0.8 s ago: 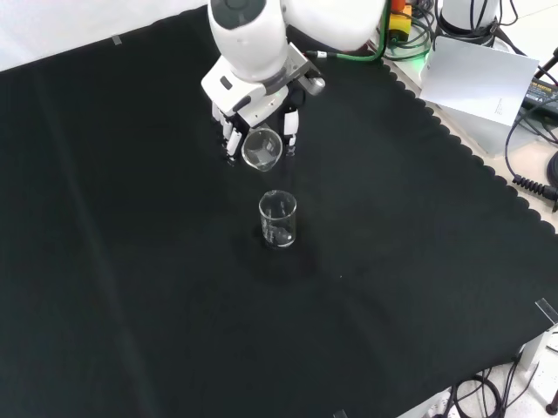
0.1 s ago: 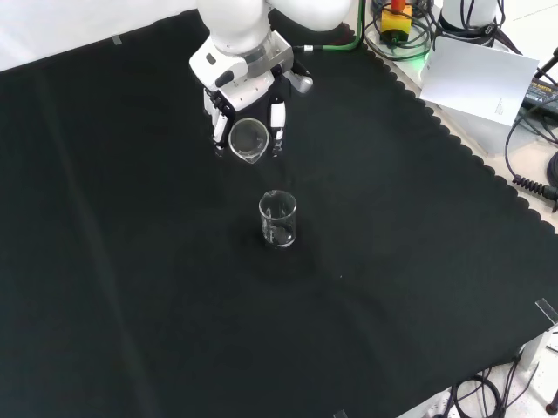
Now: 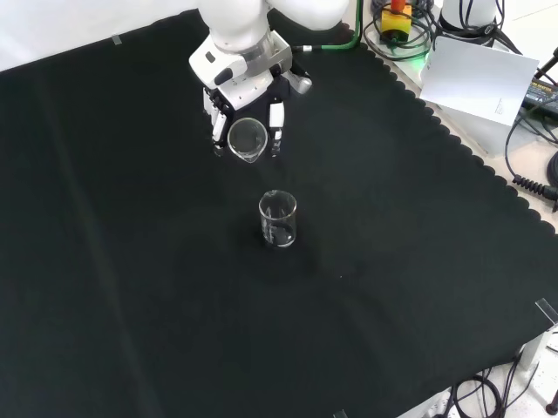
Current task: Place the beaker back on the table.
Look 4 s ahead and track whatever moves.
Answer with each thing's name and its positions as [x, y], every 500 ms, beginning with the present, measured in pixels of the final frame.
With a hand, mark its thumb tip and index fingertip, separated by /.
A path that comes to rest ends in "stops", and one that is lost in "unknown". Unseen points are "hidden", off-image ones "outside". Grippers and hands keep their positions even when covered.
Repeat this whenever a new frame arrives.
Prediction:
clear glass beaker: [248, 138] [241, 136] [242, 138] [244, 149] [246, 159] [242, 165] [239, 169] stops
white five-fingered robot hand: [276, 152]/[219, 152] [268, 151]/[214, 148] [268, 152]/[215, 151] [270, 160]/[219, 159] [271, 168]/[221, 167] [265, 174]/[217, 172] [262, 176]/[213, 175] [260, 177]/[210, 176] [259, 178]/[208, 177]

